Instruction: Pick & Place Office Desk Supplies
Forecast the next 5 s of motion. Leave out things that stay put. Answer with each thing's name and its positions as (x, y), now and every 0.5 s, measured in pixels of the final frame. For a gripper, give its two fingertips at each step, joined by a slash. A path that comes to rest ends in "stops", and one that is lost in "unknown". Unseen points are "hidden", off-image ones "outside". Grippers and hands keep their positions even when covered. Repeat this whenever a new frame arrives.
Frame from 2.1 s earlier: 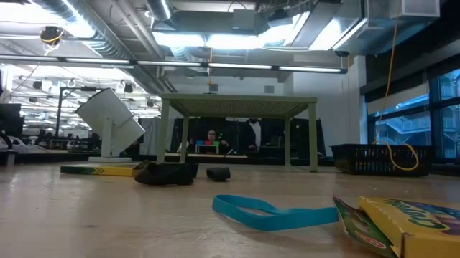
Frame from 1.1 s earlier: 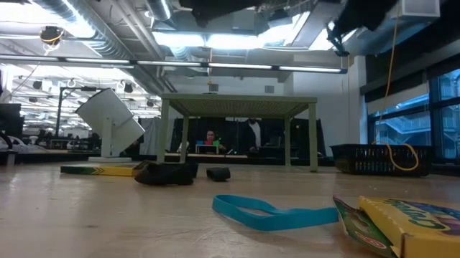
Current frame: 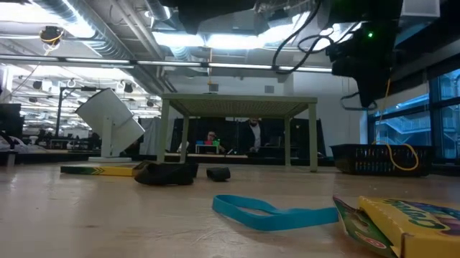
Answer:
blue rubber band: (358, 102) (361, 114) (363, 121) hidden hidden hidden hidden hidden hidden hidden hidden
blue rubber band: (273, 213) (273, 213) (273, 213) (273, 213) (274, 213) (279, 212) (283, 212) (289, 194) (276, 128) hidden hidden
robot's left gripper: (254, 3)/outside (252, 7)/outside (240, 34)/(239, 20) (233, 41)/(229, 24) (225, 103)/(206, 99) (240, 175)/(200, 184) (253, 212)/(224, 225) (237, 221)/(235, 223) (258, 129)/(258, 129) outside outside
robot's right gripper: (366, 100)/(367, 99) (363, 103)/(369, 99) (364, 105)/(372, 99) (360, 104)/(367, 97) (338, 100)/(349, 100) (321, 88)/(332, 93) (319, 86)/(331, 92) (322, 83)/(333, 89) (306, 65)/(316, 77) outside/(292, 23) outside

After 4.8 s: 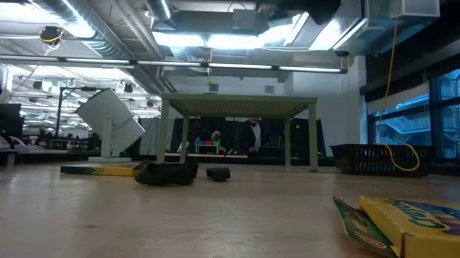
wide black band: (164, 174) (164, 174) (164, 174) (164, 174) (164, 174) (164, 174) (164, 174) (164, 174) (166, 174) (168, 168) (185, 125)
robot's left gripper: outside outside outside outside (234, 23)/(243, 22) (231, 25)/(240, 22) (231, 34)/(238, 30) (204, 76)/(194, 67) (180, 173)/(160, 183) (175, 182)/(166, 186) (197, 133)/(197, 133)
robot's right gripper: outside outside outside outside (350, 74)/(350, 74) (382, 127)/(383, 127) (376, 130)/(385, 127) (371, 131)/(384, 126) (363, 130)/(375, 127) (363, 130)/(376, 128) (351, 127)/(364, 127)

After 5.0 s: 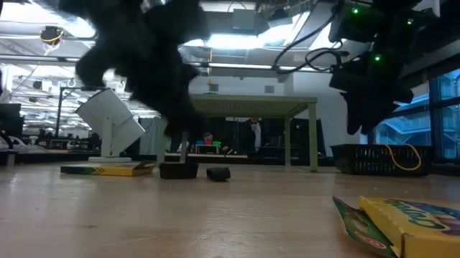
wide black band: (185, 125) hidden hidden hidden hidden hidden hidden hidden (316, 39) (339, 79) (363, 118)
robot's left gripper: (197, 133)/(197, 133) outside outside outside outside outside outside outside (254, 11)/(261, 2) (252, 25)/(257, 12) (242, 30)/(244, 16)
robot's right gripper: (351, 127)/(364, 127) (324, 106)/(334, 115) outside/(276, 3) outside outside outside outside outside (335, 55)/(335, 56) (357, 99)/(358, 99) (359, 120)/(363, 120)

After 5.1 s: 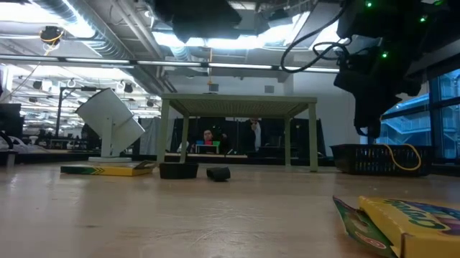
wide black band: (179, 171) (179, 171) (179, 171) (180, 171) (190, 144) hidden hidden hidden hidden hidden hidden
robot's left gripper: (238, 36)/(239, 23) (226, 89)/(225, 85) (196, 150)/(191, 161) (192, 172)/(190, 180) (198, 156)/(198, 156) (251, 8)/(251, 8) outside outside outside outside outside
robot's right gripper: (358, 120)/(363, 120) (351, 120)/(366, 118) (352, 121)/(368, 120) (351, 122)/(367, 122) (352, 122)/(366, 122) (337, 107)/(348, 112) (290, 8)/(287, 29) outside outside outside outside

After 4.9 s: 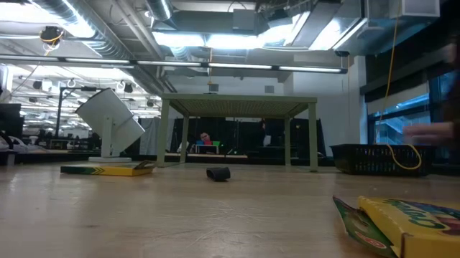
wide black band: hidden hidden (351, 81) (368, 107) (367, 115) hidden hidden hidden hidden hidden hidden
small black band: (218, 174) (218, 174) (218, 174) (218, 174) (218, 174) (218, 174) (219, 174) (221, 175) (224, 173) (244, 123) (272, 25)
robot's left gripper: outside outside (228, 11)/(240, 8) (228, 13)/(240, 8) (230, 28)/(240, 21) (227, 73)/(232, 70) (217, 154)/(197, 165) (221, 174)/(211, 181) (219, 175)/(217, 177) (246, 131)/(246, 131) (275, 1)/(275, 1)
robot's right gripper: outside outside (352, 66)/(352, 66) (368, 96)/(368, 96) (364, 104)/(370, 104) (353, 103)/(370, 104) (351, 103)/(368, 104) (348, 101)/(364, 104) (348, 101)/(364, 104) (344, 100)/(361, 103) (340, 98)/(357, 102)

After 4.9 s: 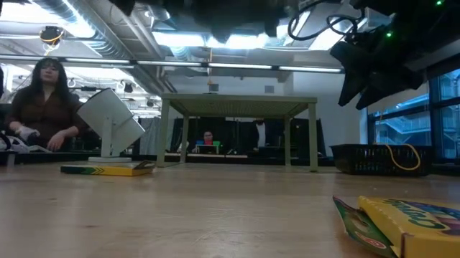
small black band: (272, 25) hidden hidden hidden hidden hidden (309, 27) (353, 74) (377, 102) hidden hidden
robot's left gripper: (275, 15)/(275, 15) outside outside outside outside outside outside (256, 2)/outside (252, 12)/(256, 4) (198, 83)/(196, 78) (176, 122)/(175, 127)
robot's right gripper: (341, 98)/(358, 102) (315, 93)/(328, 96) outside/(292, 14) outside outside outside outside (346, 70)/(346, 70) (373, 99)/(374, 99) (367, 99)/(378, 99) (361, 97)/(375, 99)

